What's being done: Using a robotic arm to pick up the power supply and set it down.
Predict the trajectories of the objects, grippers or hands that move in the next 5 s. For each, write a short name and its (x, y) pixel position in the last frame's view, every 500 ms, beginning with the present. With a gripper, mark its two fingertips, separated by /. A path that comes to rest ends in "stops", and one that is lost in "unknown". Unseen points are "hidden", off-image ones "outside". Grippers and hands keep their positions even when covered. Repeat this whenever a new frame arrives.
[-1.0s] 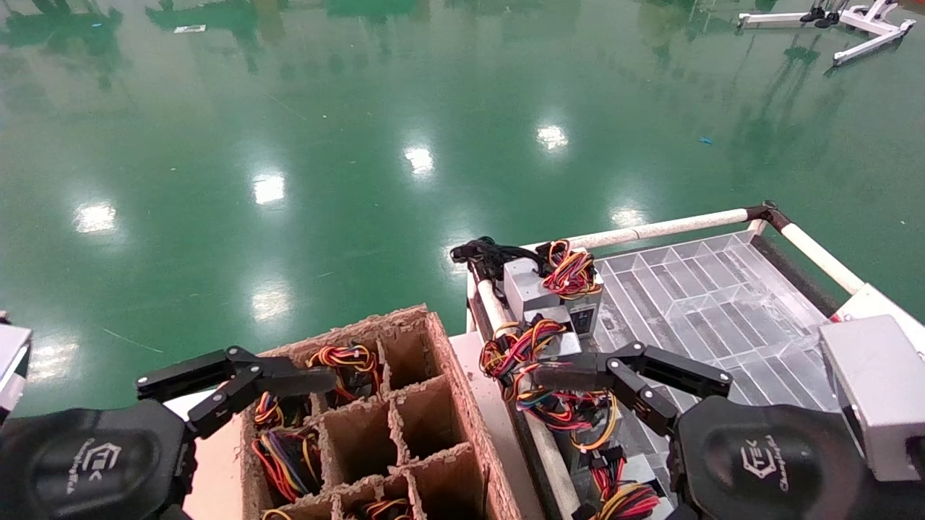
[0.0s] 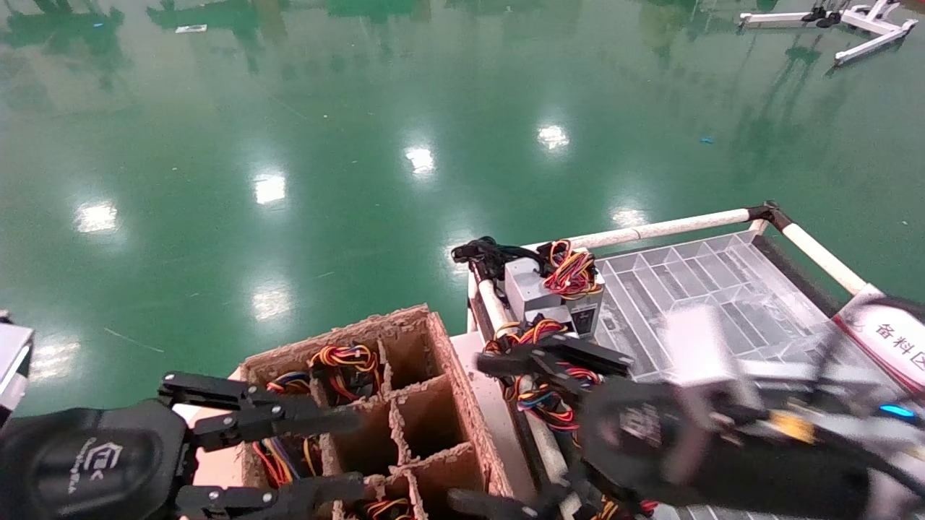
grey power supply with coloured cables: (351, 383) (351, 383) (351, 383) (351, 383) (351, 383) (350, 381) (348, 378) (345, 357) (414, 284) (578, 200) (631, 260)
robot's left gripper: (354, 487)/(354, 414) (359, 458)/(359, 438) (360, 452)/(360, 444) (360, 452)/(360, 444) (358, 466)/(358, 431) (349, 505)/(349, 402) outside/(336, 383) outside/(332, 378) stops
robot's right gripper: (469, 492)/(480, 388) (384, 442)/(398, 363) (363, 399)/(375, 332) (357, 390)/(368, 328) (342, 397)/(347, 347) (346, 381)/(348, 357) (346, 361)/(347, 354) (336, 299)/(337, 293) (392, 180)/(394, 172) (578, 101)/(580, 93) (642, 180)/(644, 174)

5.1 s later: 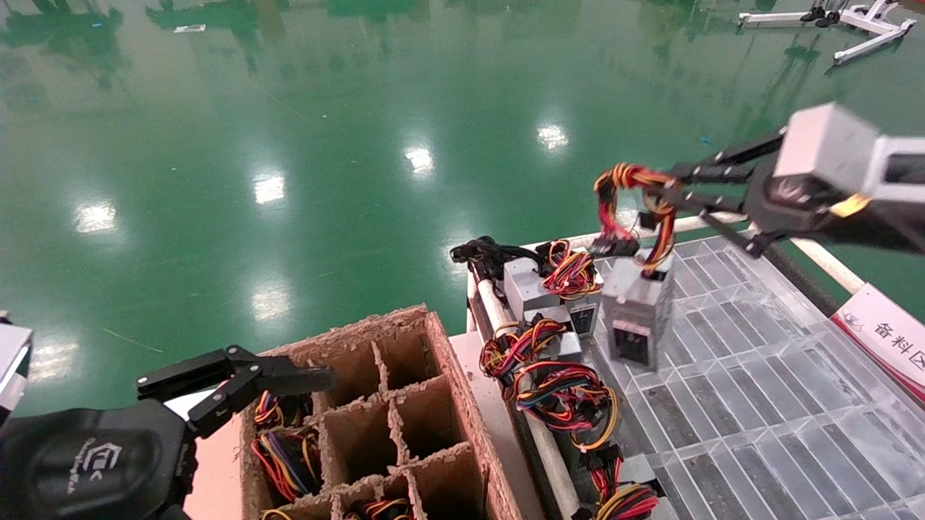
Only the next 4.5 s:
grey power supply with coloured cables: (636, 279) (596, 300) (609, 314) (626, 316) (621, 313) (607, 319) (606, 325) stops
robot's right gripper: (634, 197)/(636, 190) (595, 235)/(597, 229) (602, 256)/(603, 250) (641, 250)/(642, 245) (640, 251)/(642, 246) (617, 272)/(619, 266) (616, 274)/(620, 258) (591, 250)/(609, 216) (563, 265)/(587, 222) (548, 305)/(569, 250)

